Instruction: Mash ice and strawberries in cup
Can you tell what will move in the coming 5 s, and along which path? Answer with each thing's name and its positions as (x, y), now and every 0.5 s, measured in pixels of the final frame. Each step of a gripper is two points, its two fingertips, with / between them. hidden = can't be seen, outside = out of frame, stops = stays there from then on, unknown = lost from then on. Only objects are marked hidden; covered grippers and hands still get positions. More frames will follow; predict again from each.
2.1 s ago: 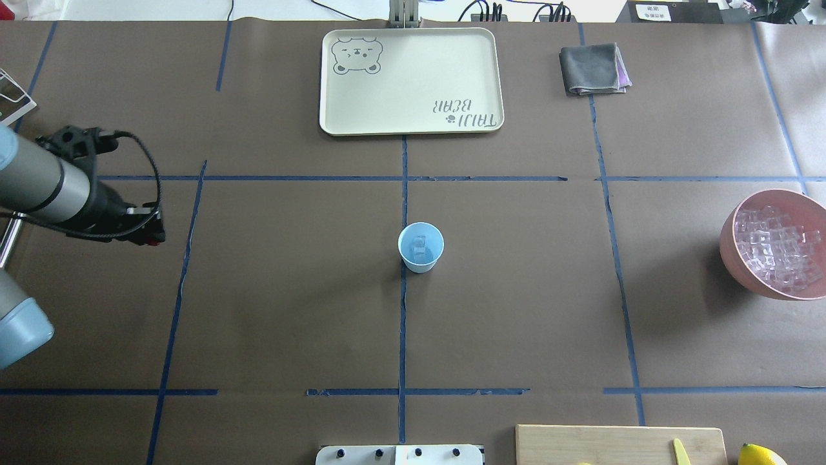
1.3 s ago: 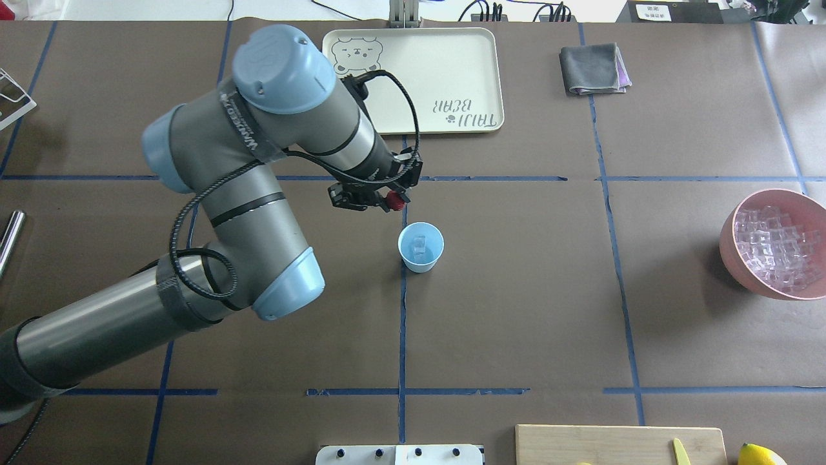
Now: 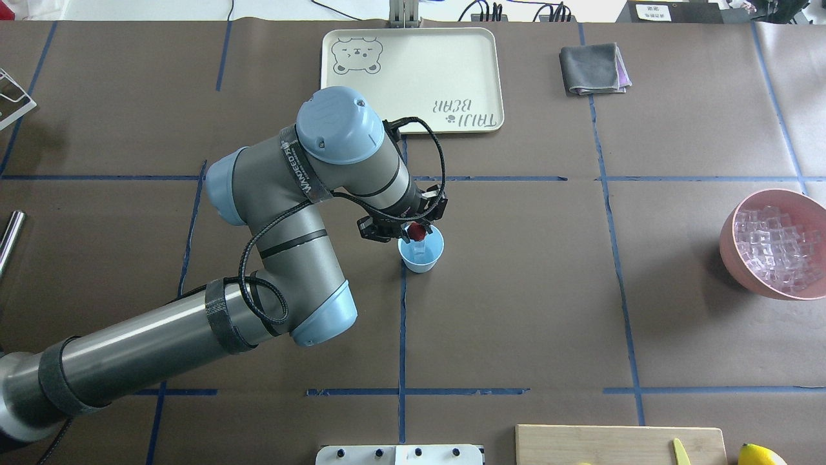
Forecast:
red strawberry: (416, 231) (413, 247) stops
robot's left gripper: (410, 237)/(428, 230) (394, 240)/(442, 219) (321, 214)/(373, 201) (178, 180)/(231, 179) (44, 175)/(95, 186) outside/(22, 193) outside/(14, 206) outside/(22, 216) outside/(31, 229) outside/(36, 234) (3, 237)/(31, 238)

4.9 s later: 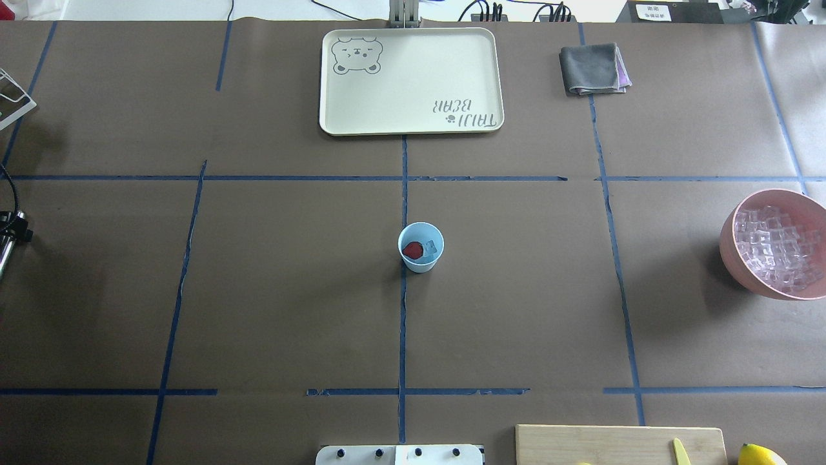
steel muddler with black tip: (4, 254) (2, 254) (23, 236) (112, 158) (241, 137) (288, 143) (329, 147) (375, 149) (400, 167) (418, 189) (418, 197)
robot's left gripper: outside/(35, 236) (9, 237)/(23, 237) (35, 199)/(48, 202) (109, 105)/(122, 110) (250, 102)/(264, 108) (280, 100)/(295, 107) (325, 107)/(340, 115) (365, 111)/(381, 120) (410, 147)/(426, 155) (417, 159)/(432, 167) (415, 165)/(430, 173)

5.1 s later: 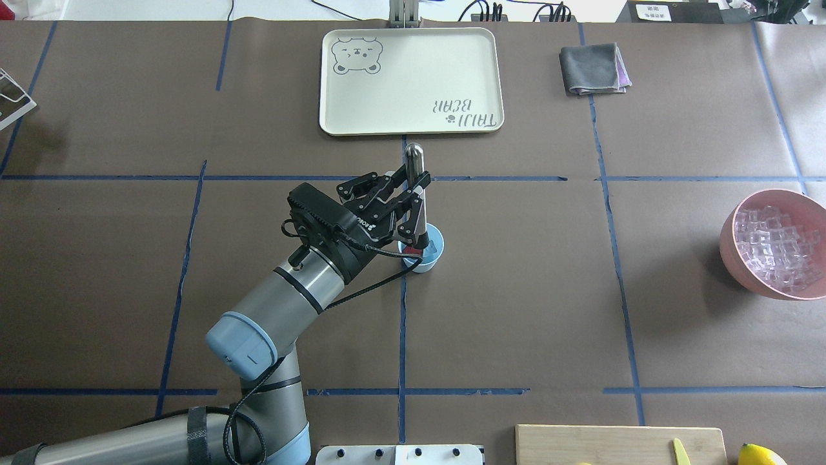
steel muddler with black tip: (417, 199) (420, 208) (424, 211) (423, 212) (427, 204) (420, 177) (376, 127) (287, 121) (180, 146) (91, 191) (31, 239)
robot's left gripper: (414, 166)/(429, 175) (419, 177)/(434, 186) (423, 180)/(437, 189) (420, 181)/(434, 189) (428, 178)/(443, 186) (431, 145)/(447, 153) (396, 82)/(411, 88) (268, 77)/(278, 76) (175, 116)/(184, 110) (89, 166)/(99, 160) (36, 217)/(48, 215)

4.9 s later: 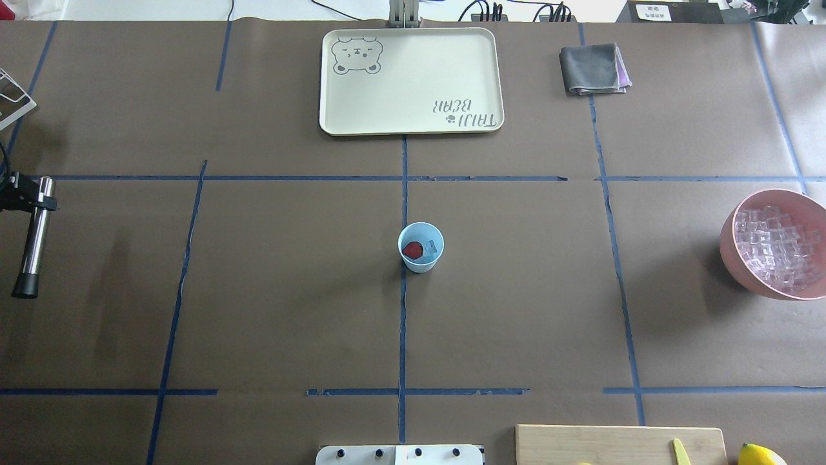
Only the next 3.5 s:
steel muddler with black tip: (35, 238) (21, 243) (7, 249) (1, 252) stops
robot's left gripper: (46, 209)/(58, 206) (9, 228)/(21, 228) outside/(8, 234) outside/(13, 230) outside/(15, 230) outside outside outside

